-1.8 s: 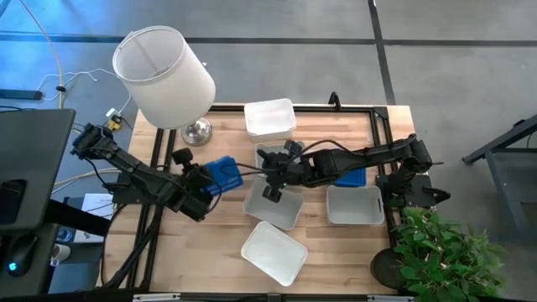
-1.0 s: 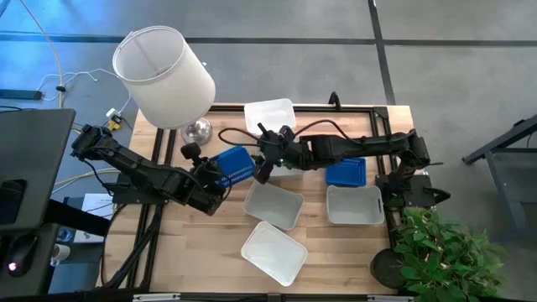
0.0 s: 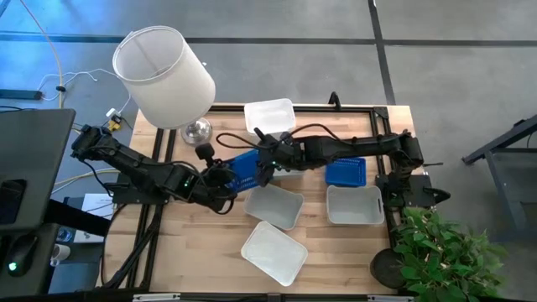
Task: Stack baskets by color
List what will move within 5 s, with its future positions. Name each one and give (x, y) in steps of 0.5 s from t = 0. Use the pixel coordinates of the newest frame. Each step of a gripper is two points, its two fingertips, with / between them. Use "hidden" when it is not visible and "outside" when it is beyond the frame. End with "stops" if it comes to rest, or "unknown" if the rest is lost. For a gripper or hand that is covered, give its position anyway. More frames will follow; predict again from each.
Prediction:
blue plastic basket: (244, 171) (252, 170) (260, 171) (272, 173) (294, 159) (312, 153) (325, 157) (337, 161) (347, 165) (347, 168) (344, 170)
robot's left gripper: (235, 158)/(235, 158) (236, 157)/(237, 158) (242, 163)/(244, 171) (242, 165)/(244, 173) (237, 167)/(239, 174) stops
robot's right gripper: (257, 161)/(263, 154) (261, 157)/(262, 156) (268, 151)/(268, 151) (280, 150)/(280, 150) (304, 140)/(304, 140) (329, 133)/(329, 133) (363, 145)/(363, 145) (366, 161)/(366, 161) (366, 164)/(366, 164) (364, 168)/(364, 168) (363, 168)/(363, 168)

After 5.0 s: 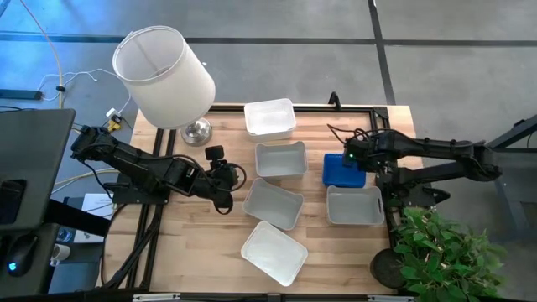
gray plastic basket: (274, 204) (274, 204) (274, 204) (274, 204) (274, 204) (274, 204) (274, 204) (274, 204) (270, 200) (274, 200) (284, 182)
robot's left gripper: (237, 167)/(238, 175) (237, 167)/(238, 175) (237, 167)/(238, 175) (237, 168)/(238, 176) (241, 182)/(241, 190) (252, 198)/(250, 206) (255, 206)/(252, 214) (253, 209)/(250, 216) (251, 213)/(250, 216) (254, 216)/(254, 216) (265, 200)/(265, 200)
robot's right gripper: (363, 168)/(363, 168) (361, 165)/(361, 165) (359, 166)/(362, 166) (358, 159)/(364, 159) (346, 153)/(351, 152) (340, 155)/(346, 153) stops

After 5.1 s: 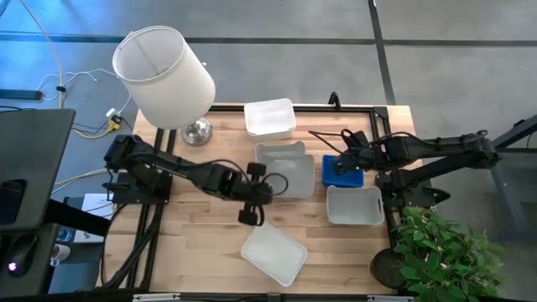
gray plastic basket: (286, 177) (282, 154) (282, 154) (280, 154) (279, 156) stops
robot's left gripper: (268, 194)/(268, 194) (266, 171)/(266, 171) (265, 172)/(265, 172) (265, 171)/(265, 171) (263, 173)/(262, 173) (263, 170)/(263, 176) (259, 175)/(258, 181) (250, 189)/(249, 196) (243, 189)/(242, 197) (243, 189)/(242, 196) (236, 188)/(235, 195)
robot's right gripper: (339, 157)/(344, 155) (338, 158)/(343, 156) (338, 159)/(343, 157) (338, 159)/(343, 157) (338, 160)/(343, 158) (338, 161)/(343, 158) (335, 176)/(339, 173) (341, 211)/(343, 205) (345, 225)/(345, 219) (348, 226)/(349, 220) (354, 227)/(355, 223)

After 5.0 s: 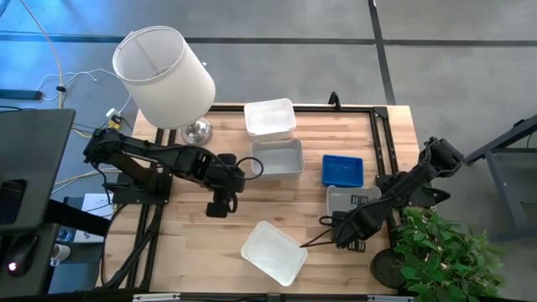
gray plastic basket: (355, 206) (350, 203) (328, 193) (303, 171) (284, 150) (281, 148) (281, 150) (281, 153) stops
robot's left gripper: (236, 188)/(235, 195) (227, 194)/(226, 201) (225, 202)/(224, 209) (219, 205)/(219, 211) (220, 202)/(220, 208) (222, 195)/(223, 201) (222, 194)/(223, 200) (221, 194)/(222, 200) (220, 194)/(221, 200) (222, 196)/(223, 203) (239, 218)/(237, 225)
robot's right gripper: (354, 227)/(355, 223) (350, 226)/(350, 225) (325, 214)/(325, 214) (303, 192)/(303, 192) (285, 169)/(285, 169) (283, 166)/(283, 166) (283, 169)/(283, 169) (285, 170)/(285, 170) (286, 172)/(286, 172) (287, 173)/(287, 165) (290, 178)/(291, 170)

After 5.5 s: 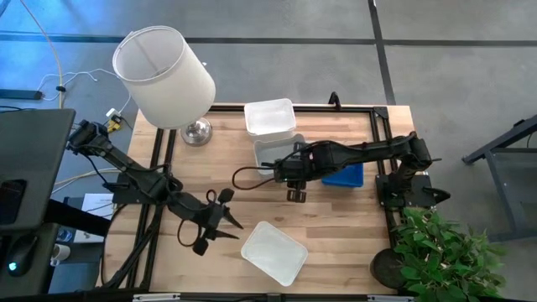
white plastic basket: (274, 253) (274, 253) (274, 253) (274, 253) (273, 252) (268, 244) (263, 237) (265, 223) (266, 155) (263, 100) (268, 95)
robot's left gripper: (243, 230)/(239, 237) (247, 238)/(243, 246) (248, 259)/(243, 265) (255, 260)/(250, 266) (254, 257)/(250, 263) (249, 250)/(245, 256) (245, 249)/(245, 249) (247, 237)/(247, 237) (258, 174)/(258, 174) (259, 118)/(259, 118) (264, 119)/(264, 119)
robot's right gripper: (290, 178)/(291, 170) (290, 178)/(291, 170) (288, 179)/(290, 171) (288, 179)/(290, 171) (288, 179)/(290, 171) (288, 179)/(290, 171) (289, 178)/(291, 170) (294, 166)/(297, 158) (304, 149)/(307, 140) (306, 141)/(311, 134) (310, 142)/(315, 134)

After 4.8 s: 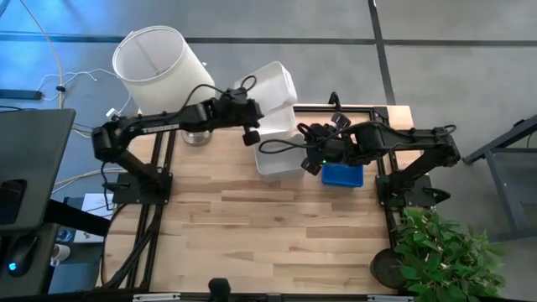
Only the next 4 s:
white plastic basket: (265, 91) (271, 102) (269, 105) (268, 108) (266, 108) (265, 110) (264, 111) (264, 116) (265, 117)
robot's left gripper: (263, 115)/(263, 115) (264, 123)/(264, 123) (259, 129)/(259, 129) (258, 128)/(258, 128) (257, 127)/(257, 127) (256, 131)/(256, 131) (254, 129)/(254, 129) (254, 126)/(254, 131) (254, 122)/(254, 128)

